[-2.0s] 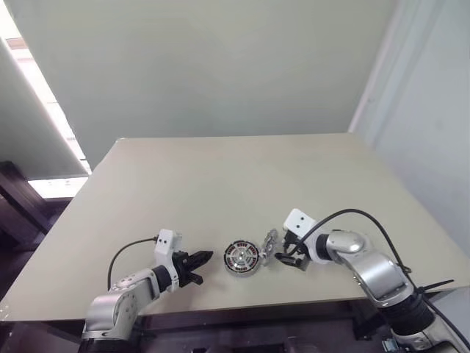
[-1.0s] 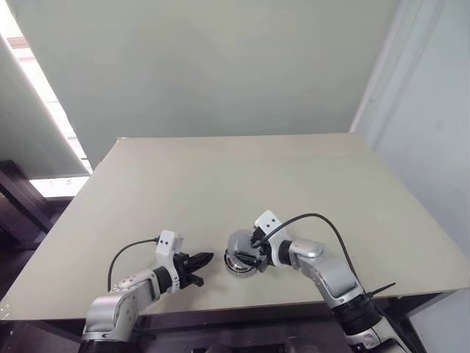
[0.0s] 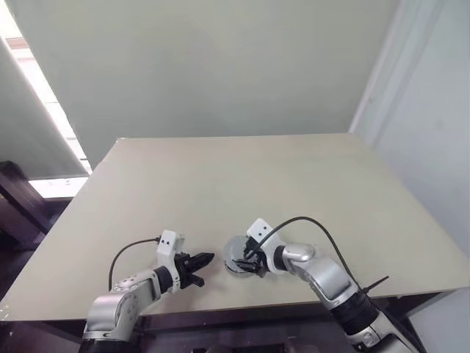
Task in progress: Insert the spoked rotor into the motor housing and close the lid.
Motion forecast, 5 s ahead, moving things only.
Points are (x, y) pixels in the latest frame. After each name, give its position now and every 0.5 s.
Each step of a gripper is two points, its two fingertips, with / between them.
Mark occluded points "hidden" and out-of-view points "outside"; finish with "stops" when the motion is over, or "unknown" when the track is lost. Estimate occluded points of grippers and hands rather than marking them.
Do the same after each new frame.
left gripper: (214, 254)/(213, 257) (215, 253)/(214, 256) (217, 254)/(215, 257) (219, 254)/(218, 257) (222, 254)/(220, 257) (223, 255)/(222, 258) (219, 259)/(218, 262) (222, 261)/(220, 264) (232, 260)/(230, 263) stops
right gripper: (233, 261)/(247, 244) (233, 263)/(245, 247) (234, 268)/(246, 250) (234, 266)/(247, 249) (234, 263)/(248, 249) (234, 263)/(248, 249) (234, 263)/(248, 249) (234, 264)/(248, 250) (234, 264)/(248, 250) (238, 261)/(252, 252) (245, 256)/(260, 256)

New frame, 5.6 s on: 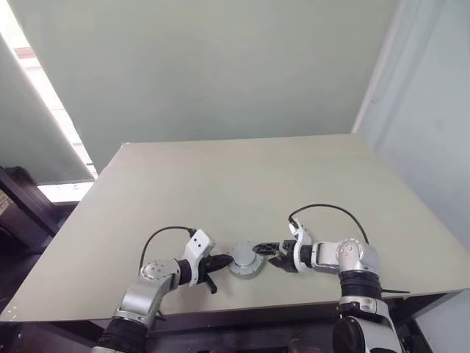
silver motor lid: (245, 257) (241, 257) (238, 257) (238, 257) (237, 255) (237, 253) (236, 252) (237, 247) (238, 239) (237, 233) (228, 234)
round metal motor housing: (246, 262) (242, 262) (239, 262) (239, 261) (239, 259) (239, 257) (239, 256) (239, 251) (240, 244) (238, 237) (229, 238)
left gripper: (234, 257)/(232, 260) (229, 259)/(228, 262) (226, 260)/(225, 263) (227, 259)/(225, 262) (226, 258)/(225, 261) (227, 258)/(225, 261) (226, 258)/(225, 261) (222, 254)/(221, 257) (217, 247)/(215, 251) (215, 238)/(212, 247) (224, 227)/(218, 245)
right gripper: (253, 249)/(268, 260) (245, 245)/(259, 261) (239, 245)/(254, 262) (239, 247)/(253, 263) (242, 247)/(252, 261) (245, 245)/(252, 258) (245, 244)/(252, 257) (247, 240)/(253, 253) (250, 234)/(254, 247) (250, 228)/(253, 242) (239, 228)/(244, 242)

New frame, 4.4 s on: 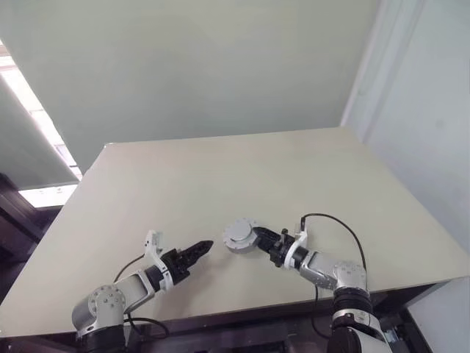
silver motor lid: (239, 233) (229, 233) (224, 235) (222, 233) (222, 232) (222, 232) (222, 231) (220, 232) (216, 232) (205, 230) (203, 222)
round metal motor housing: (241, 238) (230, 237) (225, 239) (223, 238) (223, 237) (223, 236) (223, 235) (221, 235) (216, 235) (205, 233) (203, 225)
left gripper: (213, 241)/(210, 246) (223, 228)/(217, 246) (229, 224)/(221, 243) (226, 224)/(220, 242) (226, 223)/(220, 241) (226, 222)/(220, 241) (226, 221)/(220, 240) (224, 222)/(218, 240) (218, 224)/(213, 241) (208, 222)/(203, 240) (210, 214)/(203, 232)
right gripper: (253, 229)/(256, 242) (240, 227)/(245, 241) (236, 229)/(241, 243) (235, 229)/(239, 242) (233, 227)/(239, 242) (231, 224)/(238, 242) (228, 223)/(237, 243) (225, 231)/(233, 247) (225, 236)/(231, 248) (233, 227)/(240, 237) (235, 227)/(248, 225)

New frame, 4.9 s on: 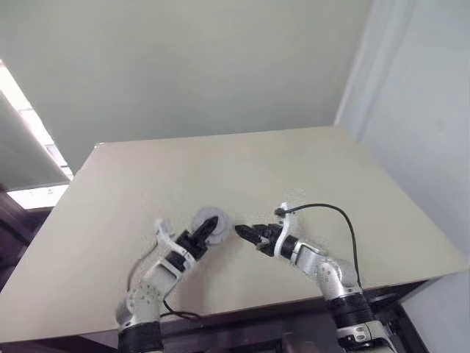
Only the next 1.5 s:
silver motor lid: (211, 224) (173, 210) (156, 224) (155, 227)
round metal motor housing: (211, 228) (173, 213) (156, 227) (156, 230)
left gripper: (217, 216)/(210, 235) (182, 203)/(176, 221) (164, 218)/(162, 235) (168, 216)/(163, 237)
right gripper: (235, 227)/(246, 227) (235, 229)/(256, 215) (245, 229)/(267, 215) (250, 227)/(270, 214)

